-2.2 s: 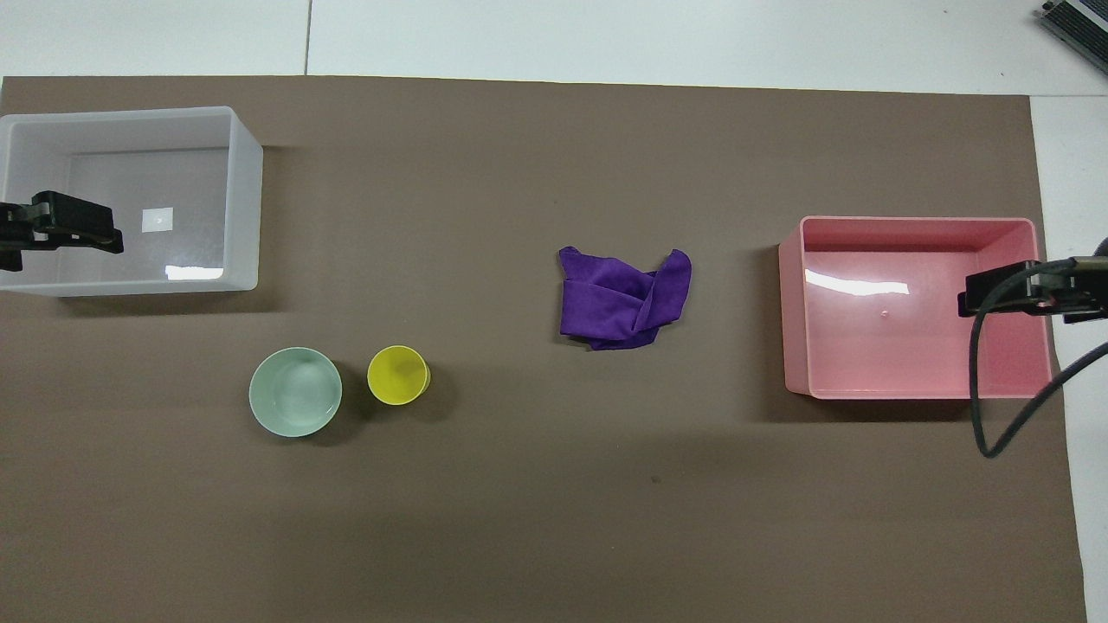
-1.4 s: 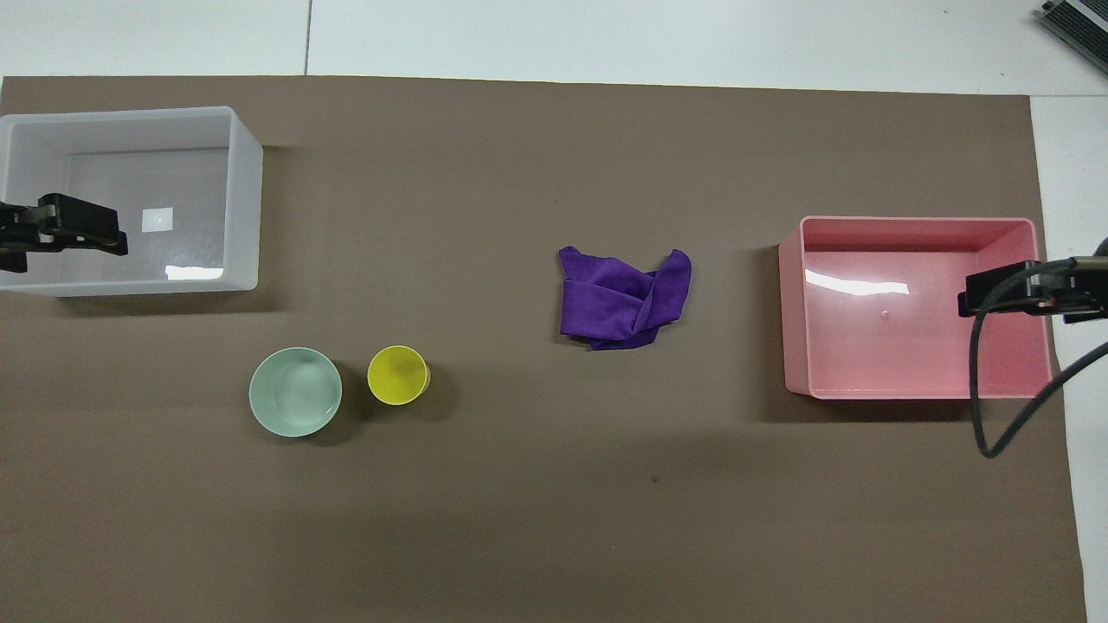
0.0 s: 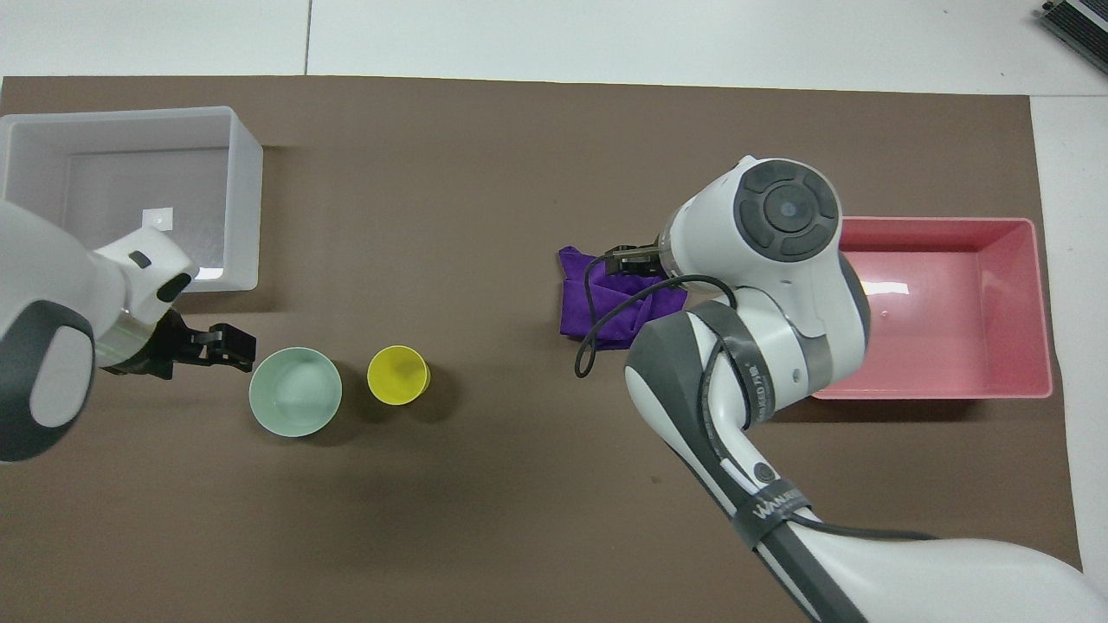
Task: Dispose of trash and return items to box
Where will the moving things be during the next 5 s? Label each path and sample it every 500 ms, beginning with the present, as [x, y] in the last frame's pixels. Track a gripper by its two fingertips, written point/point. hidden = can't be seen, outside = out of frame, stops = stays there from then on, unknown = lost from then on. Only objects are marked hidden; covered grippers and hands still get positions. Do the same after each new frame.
mint green bowl: [296, 391] [296, 391] [300, 406] [271, 373] [135, 234] [109, 195] [136, 197] [150, 204] stops
purple cloth: [621, 299] [621, 299] [622, 300] [632, 299] [694, 287] [843, 270] [912, 281] [899, 306] [889, 313] stops
left gripper: [251, 360]/[170, 372] [296, 398]/[227, 412] [287, 401]/[275, 406] [251, 367]/[238, 375] [104, 250]/[92, 255] [86, 212]/[75, 216] [112, 215]/[100, 218] [124, 194]/[66, 213] [144, 232]/[66, 248] [259, 299]/[188, 311] [390, 369]/[329, 377]
right gripper: [609, 268]/[696, 280] [580, 287]/[658, 296] [604, 306]/[638, 310] [624, 303]/[637, 307] [685, 281]/[699, 284] [838, 262]/[851, 265] [908, 275]/[922, 278] [894, 305]/[908, 309] [866, 305]/[923, 313] [885, 292]/[962, 302] [912, 277]/[1004, 289]

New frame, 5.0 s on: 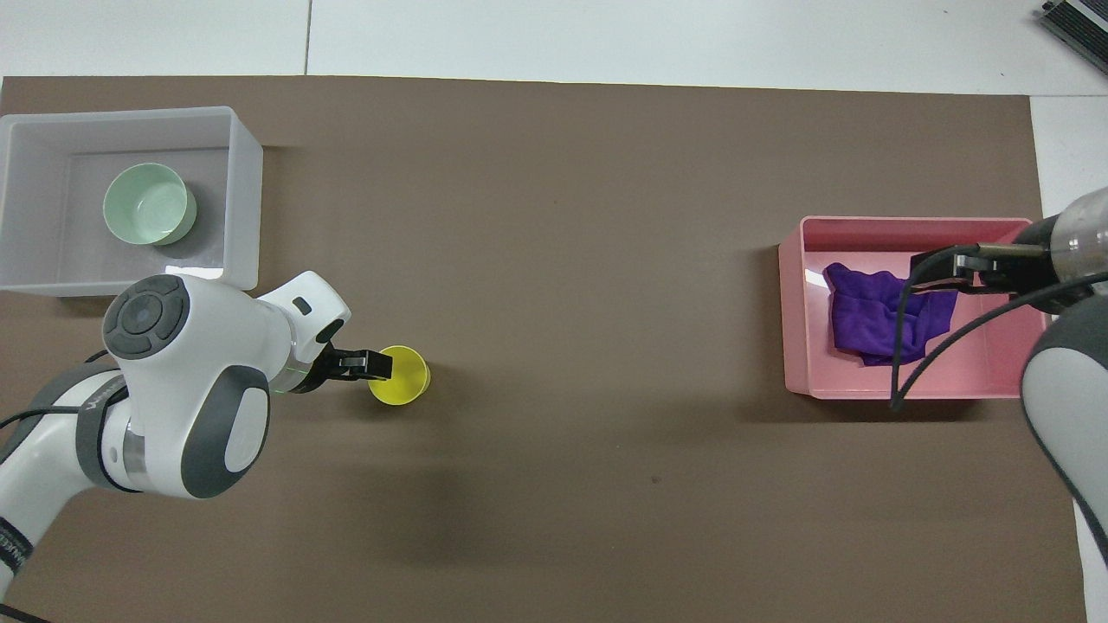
yellow cup: [398, 376] [393, 377] [388, 362] [220, 260] [81, 215] [120, 200] [131, 204] stops
left gripper: [390, 369]/[329, 377] [390, 369]/[376, 376] [386, 353]/[372, 363] [202, 270]/[191, 275] [62, 229]/[51, 232] [104, 209]/[89, 214] [118, 200]/[79, 216] [107, 197]/[32, 217] [126, 253]/[30, 264] [149, 293]/[50, 307] [151, 296]/[51, 310]
right gripper: [912, 277]/[1004, 289] [980, 294]/[1086, 310] [961, 305]/[1063, 317] [959, 306]/[1061, 318] [959, 306]/[1061, 318] [959, 306]/[1061, 318] [959, 306]/[1061, 318] [959, 306]/[1061, 318] [963, 303]/[1066, 316] [968, 298]/[1072, 312] [974, 299]/[1078, 312]

